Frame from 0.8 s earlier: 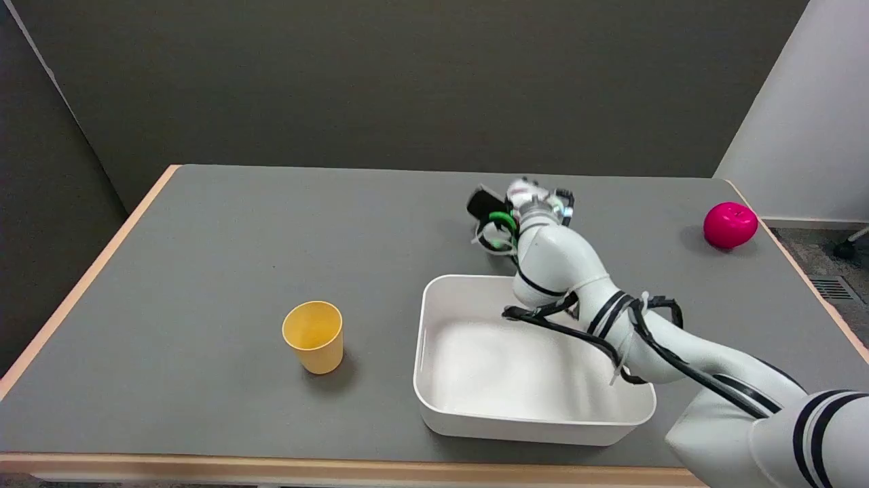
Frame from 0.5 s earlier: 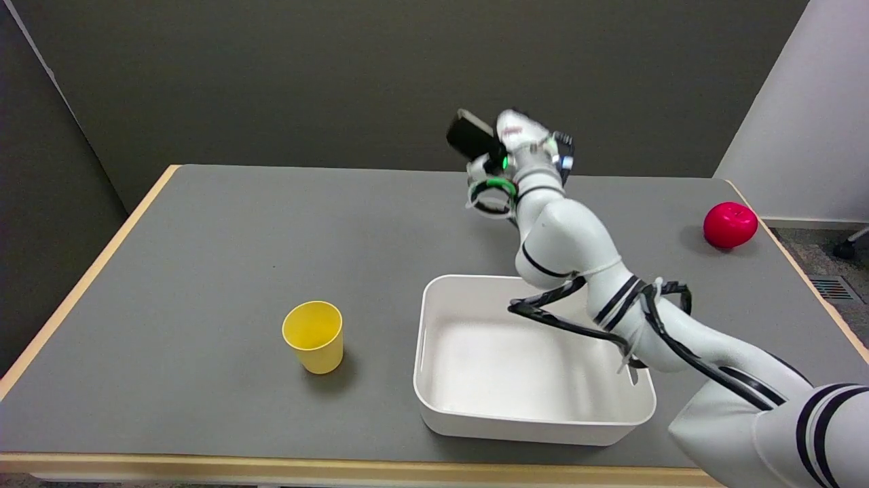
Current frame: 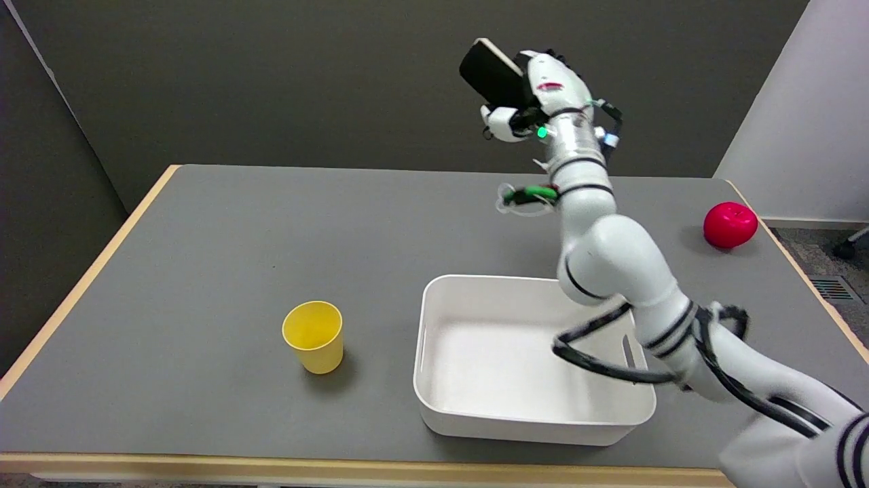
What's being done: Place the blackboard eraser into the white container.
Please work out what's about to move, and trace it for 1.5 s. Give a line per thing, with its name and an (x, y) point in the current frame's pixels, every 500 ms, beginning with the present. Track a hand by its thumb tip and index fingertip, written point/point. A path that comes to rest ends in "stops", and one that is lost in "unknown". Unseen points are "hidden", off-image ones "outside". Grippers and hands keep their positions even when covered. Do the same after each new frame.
black blackboard eraser: (496, 77) (559, 144) (578, 226) (596, 309)
white five-fingered robot hand: (485, 108)/(521, 53) (540, 169)/(587, 119) (553, 249)/(585, 185) (566, 328)/(583, 251)

